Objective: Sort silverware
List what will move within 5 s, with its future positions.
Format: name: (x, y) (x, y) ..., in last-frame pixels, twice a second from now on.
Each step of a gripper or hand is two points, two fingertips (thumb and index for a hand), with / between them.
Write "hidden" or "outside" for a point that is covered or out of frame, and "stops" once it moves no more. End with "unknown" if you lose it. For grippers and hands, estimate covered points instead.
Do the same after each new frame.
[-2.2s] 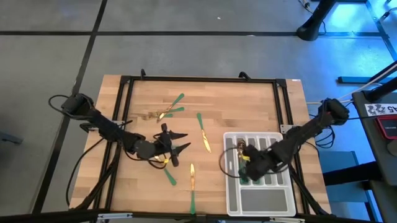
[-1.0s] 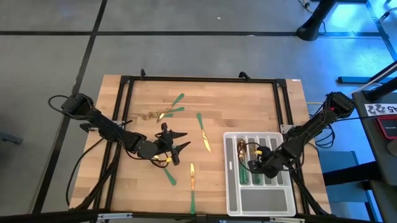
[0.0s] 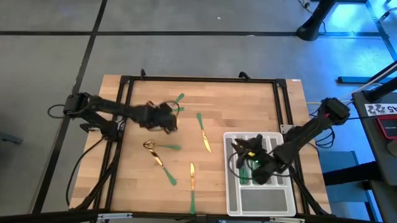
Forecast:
green-handled gold fork: (166, 111) (166, 111) (166, 111) (166, 111) (166, 111) (165, 111) (174, 124) (194, 148) (199, 152) stops
robot's left gripper: (162, 112)/(167, 117) (142, 107)/(150, 114) (139, 113)/(144, 120) (158, 108)/(162, 115) (165, 109)/(167, 114) (165, 110)/(166, 112) (173, 118)/(173, 118) (196, 153)/(196, 153) (200, 152)/(199, 152) (193, 141)/(192, 149) (168, 133)/(170, 139)
robot's right gripper: (231, 143)/(235, 139) (223, 140)/(226, 137) (220, 142)/(223, 139) (219, 142)/(223, 139) (218, 144)/(222, 141) (217, 153)/(221, 149) (228, 164)/(230, 159) (225, 156)/(227, 152) (215, 156)/(217, 152) (200, 162)/(201, 156) (190, 150)/(193, 143)

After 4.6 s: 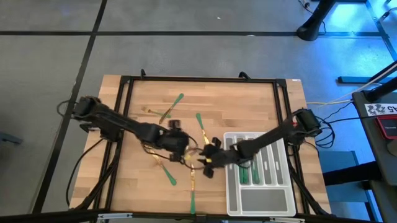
green-handled gold fork: (198, 151) (198, 151) (197, 153) (196, 155) (193, 154) (203, 147) (225, 153) (247, 159) (252, 161) (254, 162) hidden
robot's left gripper: (185, 135)/(185, 143) (168, 135)/(171, 141) (171, 137)/(173, 143) (171, 138)/(173, 144) (171, 137)/(173, 144) (170, 138)/(172, 144) (168, 137)/(170, 143) (170, 134)/(173, 140) (171, 134)/(173, 140) (171, 131)/(174, 137) (163, 114)/(165, 121)
robot's right gripper: (197, 160)/(199, 154) (191, 148)/(193, 143) (192, 150)/(193, 147) (185, 155)/(187, 148) (188, 154)/(188, 152) (195, 145)/(196, 145) (249, 153)/(249, 153) (257, 159)/(257, 159) (254, 156)/(256, 155) (244, 151)/(251, 147) (228, 151)/(234, 143)

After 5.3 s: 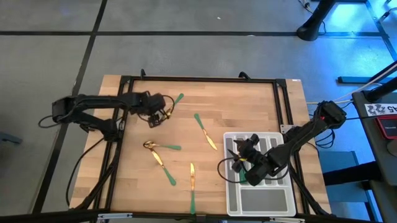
green-handled gold fork: (156, 113) (156, 113) (158, 112) (166, 120) (187, 145) (195, 152) (200, 156) (200, 156) (206, 157) (224, 158) (242, 160)
green-handled gold knife: (171, 108) (171, 108) (173, 108) (176, 109) (182, 113) stops
robot's left gripper: (154, 106)/(157, 115) (154, 108)/(153, 115) (153, 115)/(153, 116) (152, 114)/(152, 114) (185, 144)/(185, 144) (199, 154)/(198, 154) (195, 142)/(193, 148) (176, 132)/(178, 136) (178, 136)/(180, 141) (178, 137)/(179, 142) (177, 140)/(179, 145)
robot's right gripper: (228, 149)/(233, 141) (228, 148)/(234, 140) (226, 153)/(231, 144) (230, 171)/(234, 161) (229, 165)/(234, 155) (221, 159)/(225, 151) (206, 168)/(209, 159) (190, 159)/(194, 150) (193, 153)/(196, 148) (199, 151)/(199, 151) (235, 153)/(235, 153)

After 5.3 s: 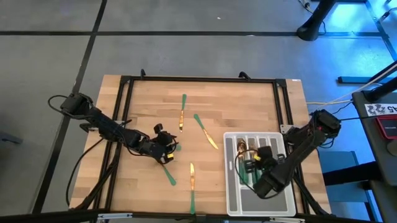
green-handled gold knife: (205, 132) (205, 132) (205, 132) (205, 132) (205, 132) (205, 132) (206, 129) (207, 128) (206, 133) (203, 138) (203, 140)
robot's left gripper: (177, 137)/(179, 142) (179, 136)/(181, 141) (179, 136)/(181, 141) (178, 121)/(181, 124) (200, 120)/(198, 129) (207, 124)/(203, 131) (200, 129)/(199, 131) (201, 132)/(201, 133) (203, 136)/(203, 139) (201, 138)/(201, 147) (195, 140)/(197, 146)
robot's right gripper: (258, 156)/(258, 156) (253, 151)/(253, 151) (248, 145)/(254, 143) (220, 143)/(226, 138) (216, 143)/(221, 137) (216, 145)/(221, 139) (215, 149)/(220, 143) (222, 158)/(227, 152) stops

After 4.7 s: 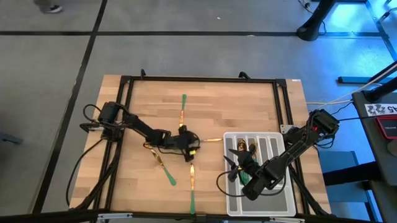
green-handled gold knife: (202, 141) (205, 139) (203, 138) (196, 136) (195, 131) (196, 130) (191, 132) (189, 133) (188, 133) (188, 135) (188, 137)
hand on the right: outside outside outside outside outside outside (61, 94)/(67, 98) (48, 136)/(55, 141) outside outside outside
robot's left gripper: (197, 140)/(199, 147) (195, 141)/(197, 144) (195, 143)/(195, 144) (193, 138)/(193, 139) (194, 131)/(196, 137) (193, 132)/(193, 133) (189, 133)/(189, 133) (187, 134)/(187, 135) (179, 135)/(180, 138) (179, 135)/(180, 136) (180, 140)/(180, 140)
robot's right gripper: (224, 156)/(229, 150) (223, 156)/(228, 150) (223, 157)/(227, 151) (223, 157)/(228, 151) (223, 156)/(228, 150) (223, 158)/(228, 151) (222, 159)/(227, 152) (223, 159)/(227, 152) (223, 158)/(227, 152) (218, 162)/(222, 155) (203, 149)/(205, 142)

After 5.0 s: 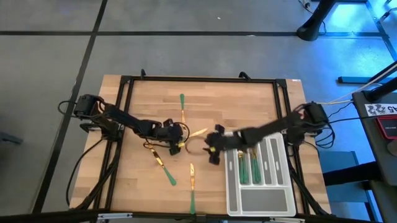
green-handled gold knife: (188, 137) (186, 137) (184, 137) (182, 138) stops
robot's left gripper: (180, 140)/(180, 140) (180, 140)/(180, 140) (179, 139)/(179, 139) (179, 137)/(179, 137) (179, 138)/(180, 143) (175, 138)/(176, 144) (176, 142)/(176, 142) (175, 143)/(175, 143) (176, 138)/(176, 138) (184, 146)/(184, 147) (192, 142)/(191, 145)
robot's right gripper: (203, 149)/(205, 142) (200, 134)/(201, 126) (200, 138)/(200, 131) (200, 145)/(199, 138) (201, 145)/(201, 143) (201, 146)/(201, 146) (197, 143)/(197, 142) (198, 145)/(200, 138) (199, 147)/(200, 141) stops

